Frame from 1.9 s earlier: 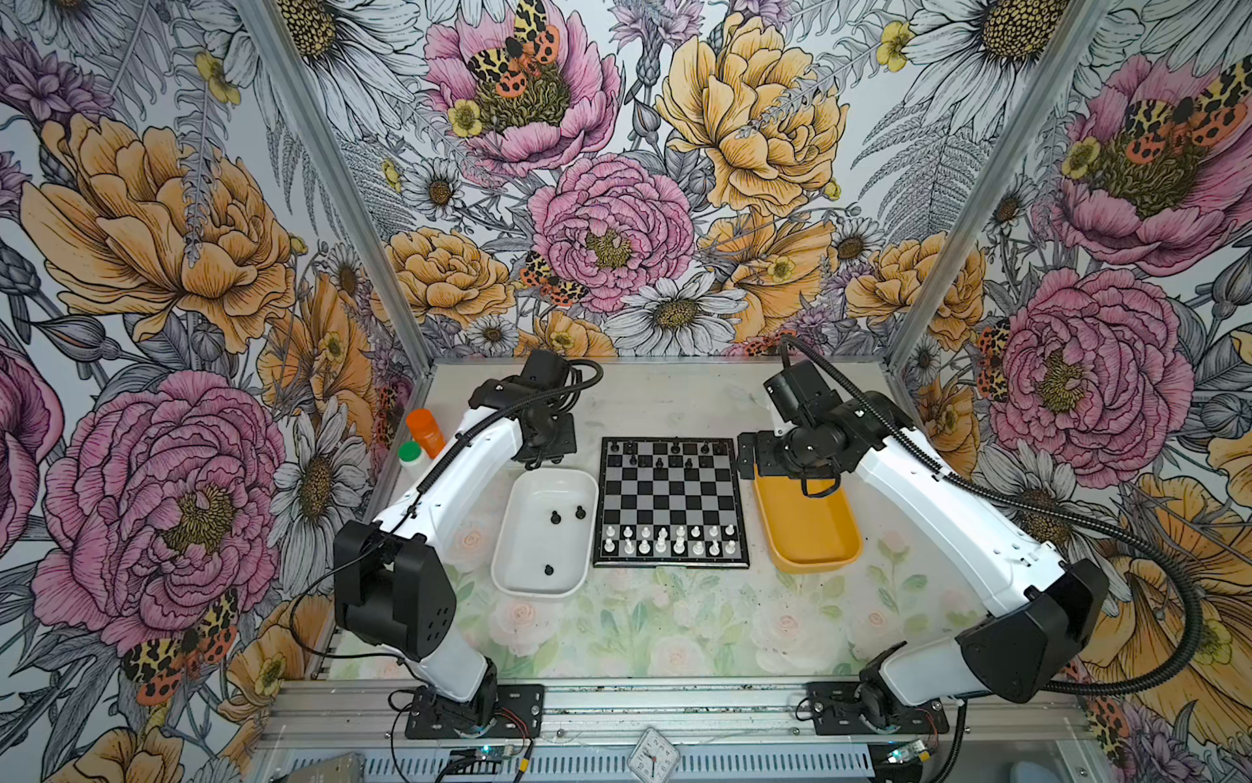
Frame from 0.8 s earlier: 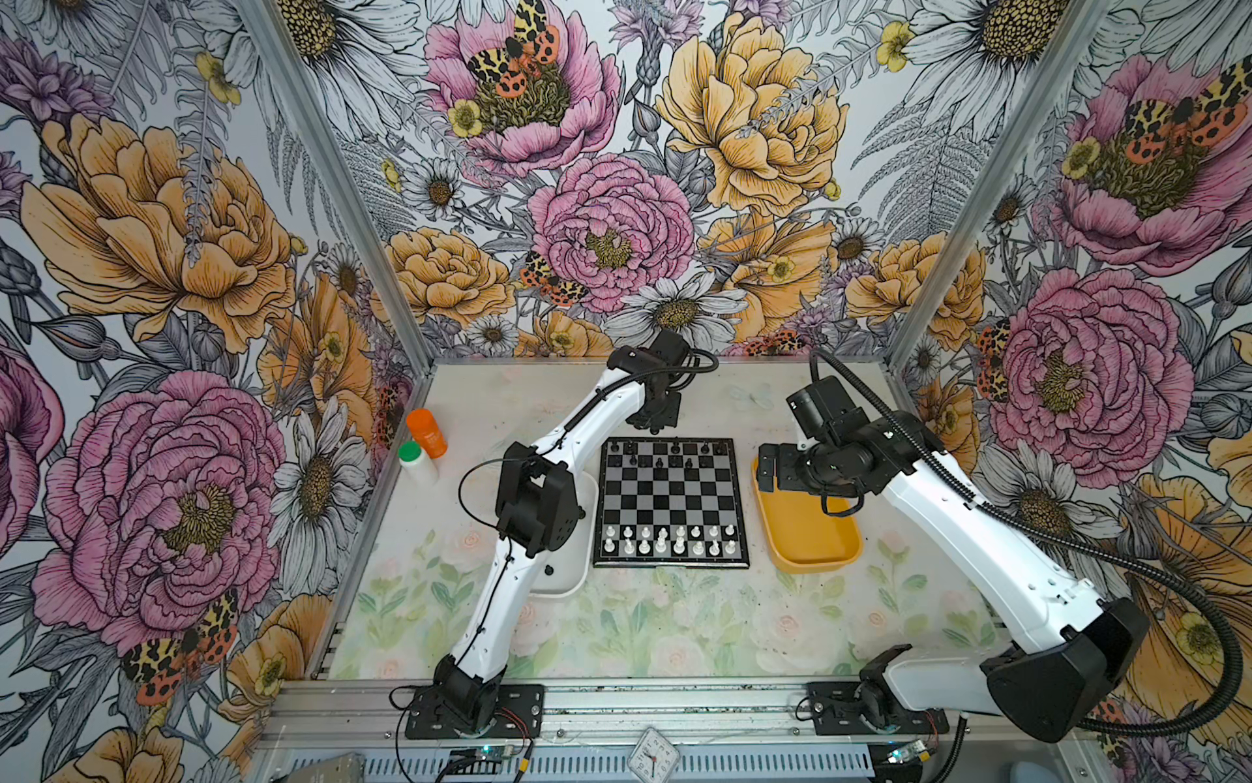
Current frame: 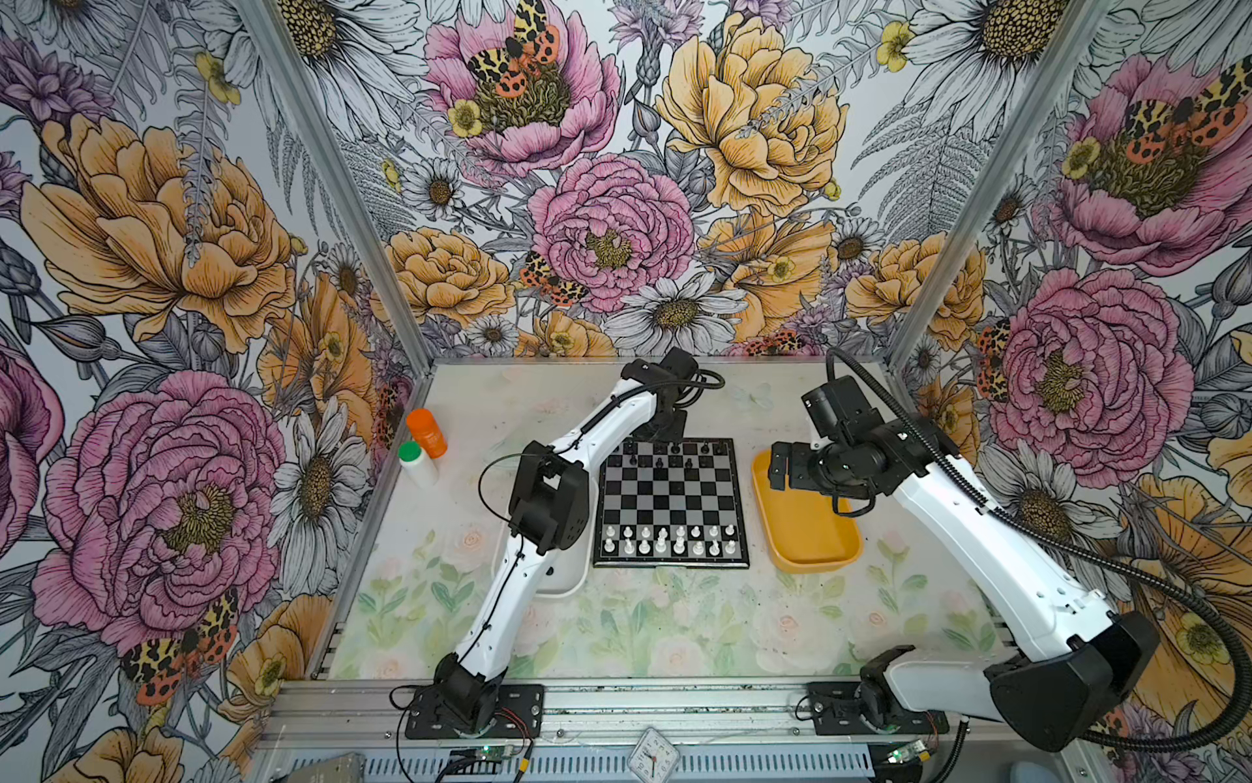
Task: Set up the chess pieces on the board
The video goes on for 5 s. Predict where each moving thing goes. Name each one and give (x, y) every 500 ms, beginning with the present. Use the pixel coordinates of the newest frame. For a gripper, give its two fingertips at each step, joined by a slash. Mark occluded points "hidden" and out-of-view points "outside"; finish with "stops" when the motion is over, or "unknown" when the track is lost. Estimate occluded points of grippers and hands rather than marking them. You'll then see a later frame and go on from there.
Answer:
left gripper: (657, 442)/(667, 442) (657, 444)/(667, 444) (655, 444)/(667, 444) (653, 442)/(669, 442) (628, 419)/(643, 419) (603, 395)/(616, 395) (549, 486)/(563, 486) (538, 521)/(552, 521) (545, 514)/(559, 514) stops
right gripper: (775, 446)/(773, 484) (779, 446)/(777, 484) (780, 446)/(779, 484) (779, 446)/(777, 484) (775, 438)/(774, 475) (771, 429)/(771, 466) (715, 441)/(719, 474) (692, 446)/(698, 478) (701, 448)/(705, 480) stops

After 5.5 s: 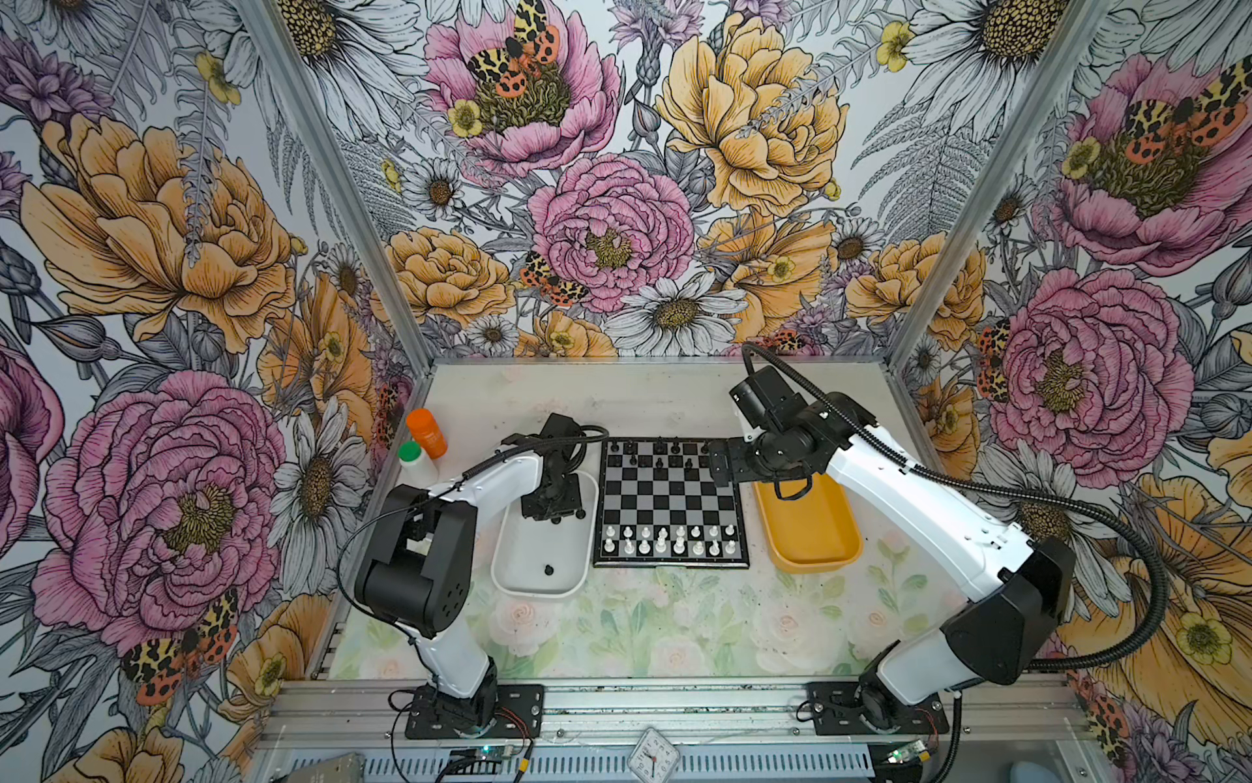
black chess piece: (556, 517) (556, 517) (554, 510) (566, 475) (606, 449) (631, 435) (637, 438) (635, 445) stops
left gripper: (550, 513)/(561, 513) (551, 513)/(560, 513) (551, 506)/(558, 506) (562, 471)/(570, 471) (602, 445)/(610, 445) (628, 431)/(635, 431) (633, 434)/(642, 434) (631, 441)/(641, 441) stops
right gripper: (712, 444)/(716, 478) (712, 444)/(716, 478) (714, 444)/(718, 478) (720, 445)/(723, 479) (734, 447)/(736, 482) (751, 451)/(752, 487) stops

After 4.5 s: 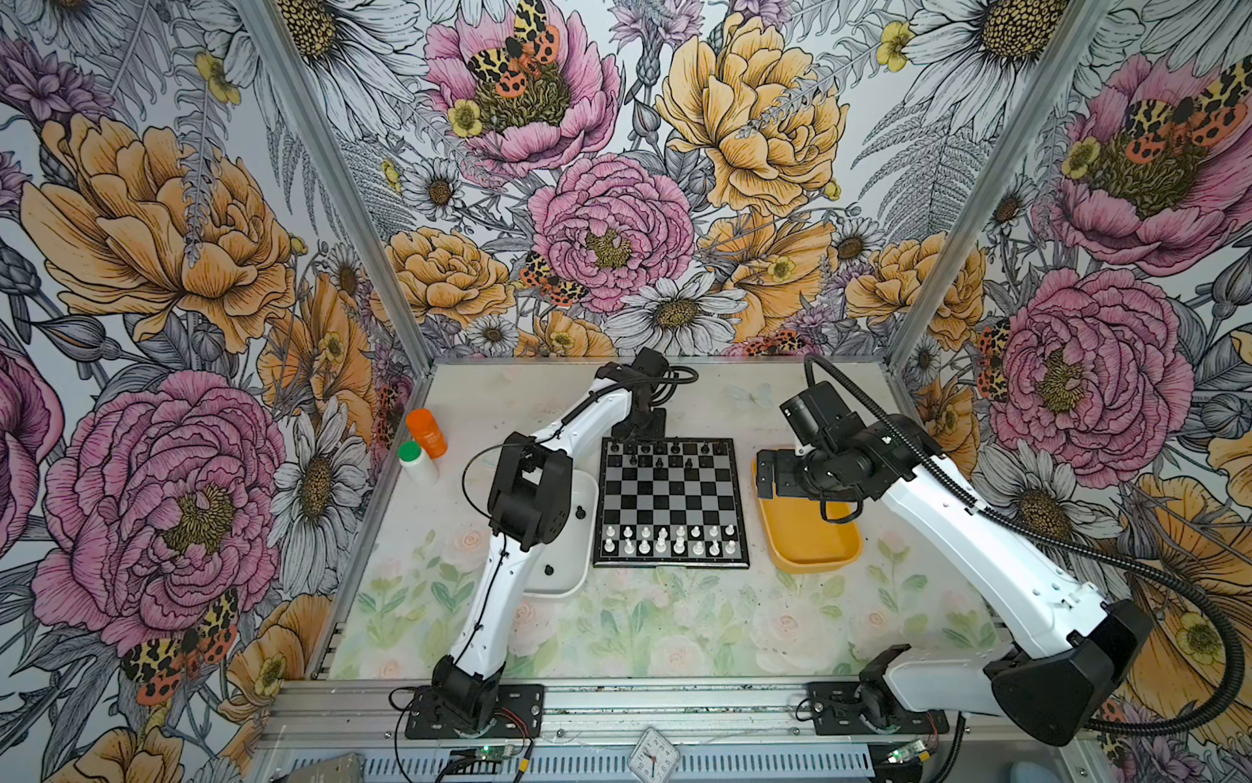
left gripper: (626, 444)/(636, 444) (624, 442)/(638, 442) (630, 421)/(644, 421) (567, 450)/(581, 450) (562, 492)/(576, 492) (567, 505)/(580, 505) stops
right gripper: (761, 454)/(761, 491) (761, 450)/(761, 487) (757, 444)/(759, 482) (726, 442)/(728, 476) (710, 444)/(713, 477) stops

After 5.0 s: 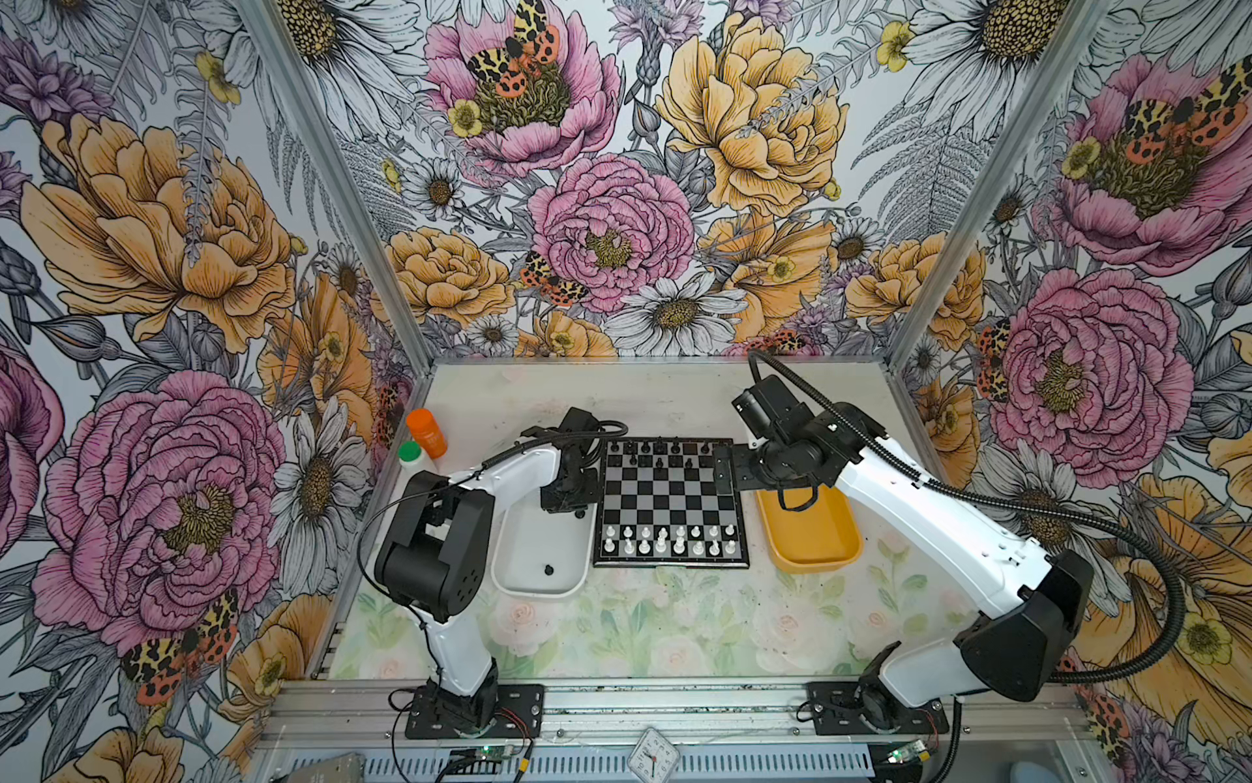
black chess piece: (579, 511) (581, 482) (622, 417) (673, 422) (691, 438) stops
left gripper: (575, 507)/(585, 507) (577, 478)/(585, 478) (618, 413)/(626, 413) (669, 420)/(676, 420) (687, 435)/(695, 435) (689, 442)/(696, 442) (687, 444)/(695, 444) (687, 444)/(694, 444) (686, 444)/(695, 444) stops
right gripper: (714, 450)/(718, 485) (714, 450)/(718, 485) (736, 450)/(738, 487) (753, 449)/(754, 486) (765, 450)/(763, 487) stops

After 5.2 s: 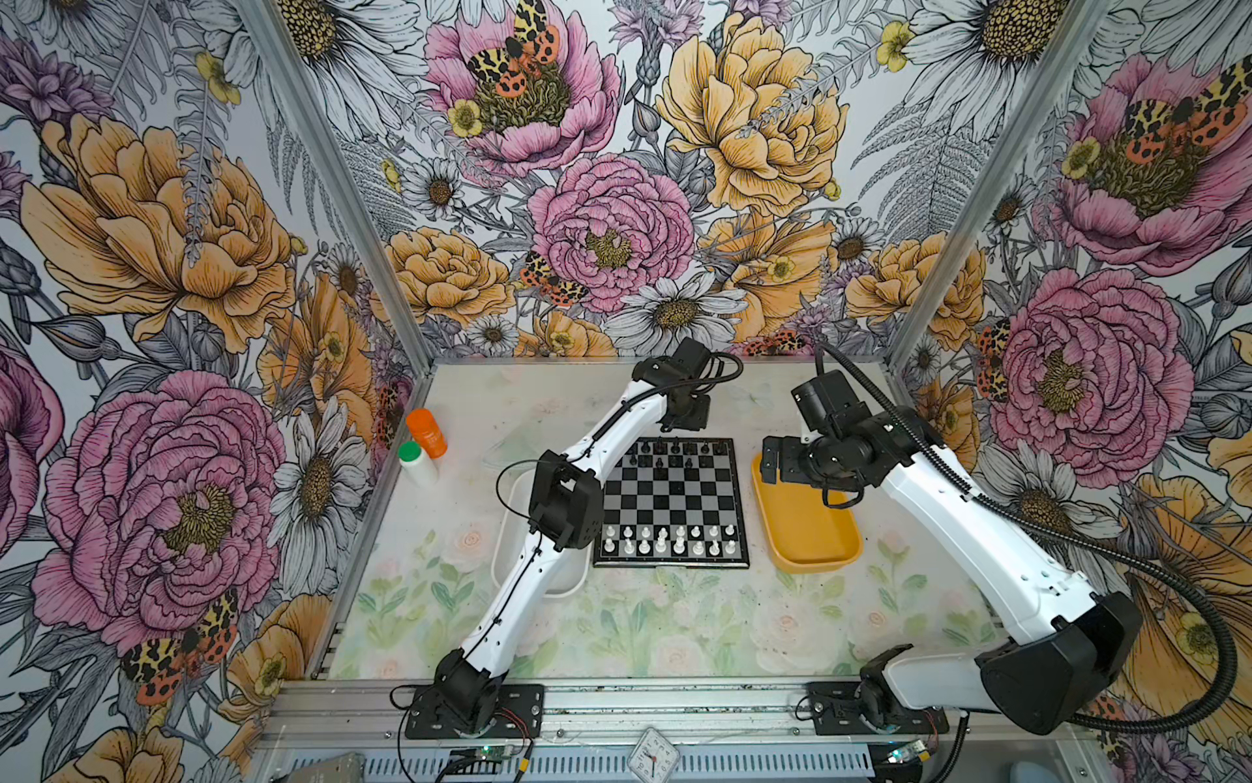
left gripper: (683, 429)/(696, 429) (620, 447)/(634, 447) (532, 529)/(546, 529) (541, 564)/(554, 564) (540, 569)/(554, 569) (542, 568)/(555, 568) (543, 568)/(553, 568) (544, 564)/(552, 564) (549, 530)/(557, 530) (624, 485)/(632, 485) (702, 455)/(710, 455)
right gripper: (767, 440)/(765, 478) (732, 432)/(733, 467) (676, 435)/(682, 467) (666, 438)/(674, 472) (680, 442)/(687, 476) (690, 442)/(695, 476) (694, 443)/(700, 476) (697, 444)/(703, 478) (701, 446)/(707, 479) (742, 451)/(743, 487) (786, 457)/(782, 496)

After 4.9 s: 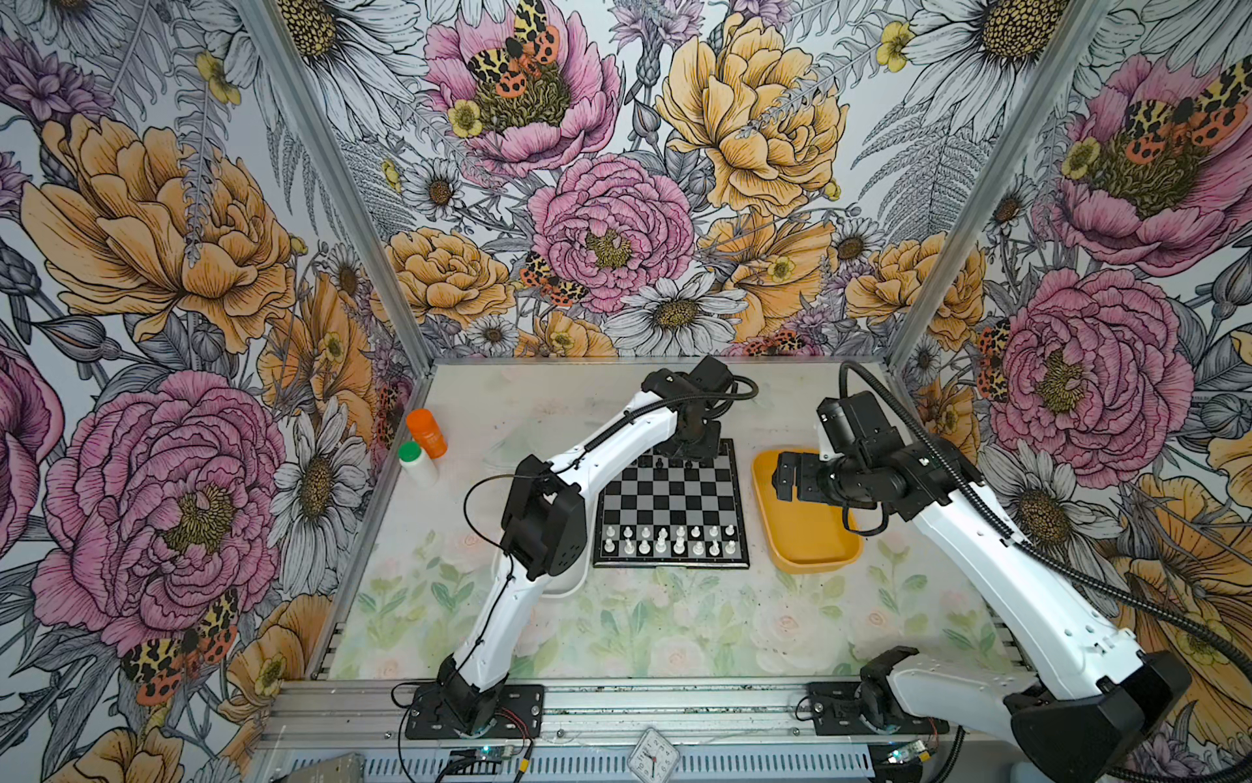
left gripper: (696, 454)/(704, 454) (718, 459)/(726, 459) (720, 462)/(728, 462) (720, 462)/(728, 462) (718, 460)/(728, 460) (716, 459)/(728, 459) (714, 458)/(728, 458) (698, 415)/(711, 415) (589, 400)/(604, 400) (474, 422)/(489, 421) (462, 431)/(475, 429)
right gripper: (782, 456)/(779, 495) (800, 459)/(794, 498) (806, 462)/(801, 501) (808, 462)/(802, 502) (810, 464)/(804, 503) (812, 466)/(806, 505) (814, 468)/(808, 507) (813, 457)/(808, 496) (816, 451)/(813, 489) (837, 445)/(841, 470) (865, 433)/(882, 435)

